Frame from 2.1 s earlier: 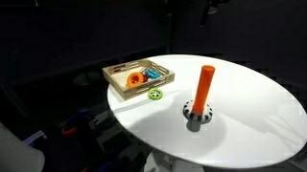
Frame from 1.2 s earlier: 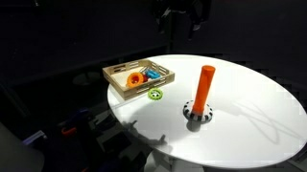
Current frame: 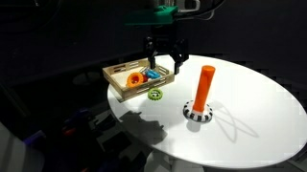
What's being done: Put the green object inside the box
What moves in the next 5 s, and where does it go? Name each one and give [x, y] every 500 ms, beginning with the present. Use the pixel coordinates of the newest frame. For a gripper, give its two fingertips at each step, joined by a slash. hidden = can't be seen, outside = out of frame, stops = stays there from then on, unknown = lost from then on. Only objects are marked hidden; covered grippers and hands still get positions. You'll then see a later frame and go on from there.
green ring: [155, 94] [155, 94] [155, 94] [155, 94] [155, 93] [156, 94] [158, 94] [159, 92] [161, 91] [159, 85] [157, 79]
gripper: [176, 75]/[154, 70] [170, 87]/[150, 81] [169, 93]/[151, 89] [174, 96]/[155, 92] [175, 97]/[157, 93] [173, 97]/[157, 95] [168, 98]/[161, 97] [167, 98]/[163, 97] [168, 96]/[165, 96] [166, 88]/[162, 88] [161, 81]/[158, 80]

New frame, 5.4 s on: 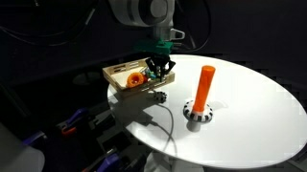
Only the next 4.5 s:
green ring: [155, 74] [152, 74] [149, 73] [147, 72] [146, 72] [147, 73] [147, 73] [146, 73] [148, 75] [156, 76]
gripper: [161, 82]/[158, 81] [156, 77]/[153, 76] [153, 72]/[150, 72] [155, 72]/[145, 73] [161, 71]/[145, 72] [165, 69]/[147, 70] [160, 66]/[141, 65] [155, 57]/[136, 53] [158, 45]/[139, 42] [162, 32]/[142, 32]

